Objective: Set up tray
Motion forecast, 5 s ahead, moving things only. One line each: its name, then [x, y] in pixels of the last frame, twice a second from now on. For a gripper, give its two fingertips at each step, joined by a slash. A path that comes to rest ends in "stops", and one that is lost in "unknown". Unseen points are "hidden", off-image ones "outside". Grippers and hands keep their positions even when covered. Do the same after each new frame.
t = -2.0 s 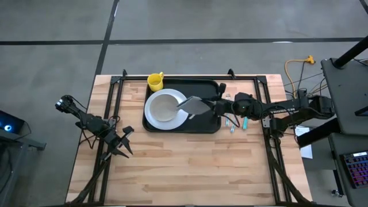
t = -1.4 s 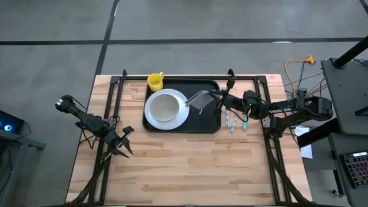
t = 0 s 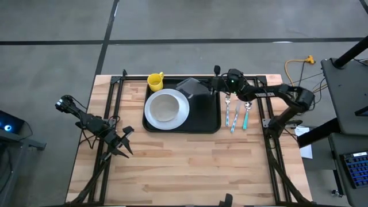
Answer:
gray cloth napkin: [193, 89] [197, 95] [202, 101] [204, 104] stops
robot's right gripper: [198, 81]/[198, 81] [198, 93]/[198, 93] [205, 101]/[204, 100] [208, 107]/[207, 102] [214, 105]/[214, 100] [211, 101]/[212, 96] [213, 106]/[214, 101] [210, 108]/[211, 103] [207, 105]/[208, 100] [207, 104]/[208, 99] [211, 106]/[213, 102]

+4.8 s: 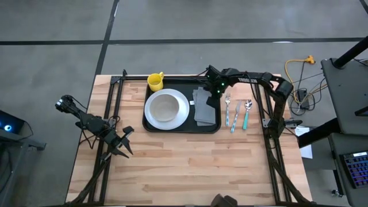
fork with blue handle: [228, 110] [228, 110] [228, 110] [228, 110] [228, 110] [228, 110] [228, 110] [229, 110] [231, 109] [230, 109] [220, 108]
robot's right gripper: [209, 104]/[210, 100] [212, 107]/[216, 103] [221, 101]/[226, 98] [225, 106]/[231, 105] [225, 108]/[231, 108] [225, 112]/[232, 111] [225, 114]/[232, 113] [225, 114]/[231, 113] [227, 114]/[227, 114] [229, 112]/[229, 112] [219, 110]/[220, 110]

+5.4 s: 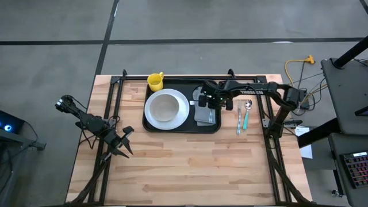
robot's right gripper: [211, 109]/[211, 109] [205, 108]/[205, 108] [206, 109]/[207, 109] [206, 109]/[207, 109] [205, 109]/[207, 109] [205, 106]/[207, 106] [213, 108]/[215, 108] [232, 112]/[234, 112] [242, 117]/[245, 118] stops

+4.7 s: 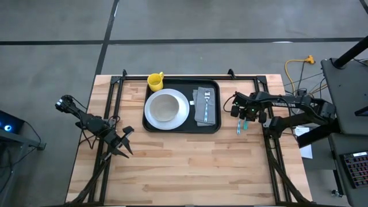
spoon with teal handle: [247, 114] [247, 114] [247, 114] [246, 114] [247, 114] [247, 115] [247, 115] [244, 112] [237, 109] [221, 104] [208, 102]
robot's right gripper: [243, 120]/[245, 121] [242, 119]/[244, 119] [245, 118]/[248, 119] [246, 119]/[248, 120] [244, 120]/[246, 120] [244, 121]/[247, 122] [245, 121]/[246, 122] [242, 118]/[243, 118] [235, 114]/[237, 114] [219, 109]/[220, 109] [204, 107]/[206, 108]

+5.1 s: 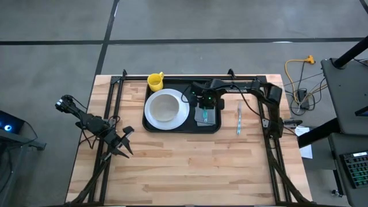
spoon with teal handle: [206, 102] [203, 104] [201, 105] stops

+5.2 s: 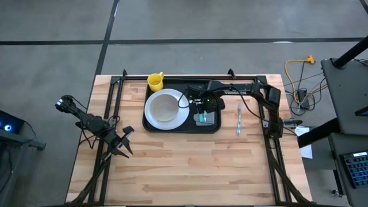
knife with blue handle: [239, 117] [239, 117] [239, 117] [239, 117] [239, 117] [239, 117] [239, 117] [237, 116] [233, 113] [225, 109] [211, 103]
robot's right gripper: [203, 114]/[207, 113] [211, 117]/[214, 117] [225, 123]/[229, 123] [234, 126]/[237, 127] [236, 128]/[240, 128] [237, 129]/[240, 130] [236, 129]/[239, 130] [237, 130]/[238, 130] [232, 127]/[232, 127] [224, 121]/[225, 121] [213, 115]/[214, 115]

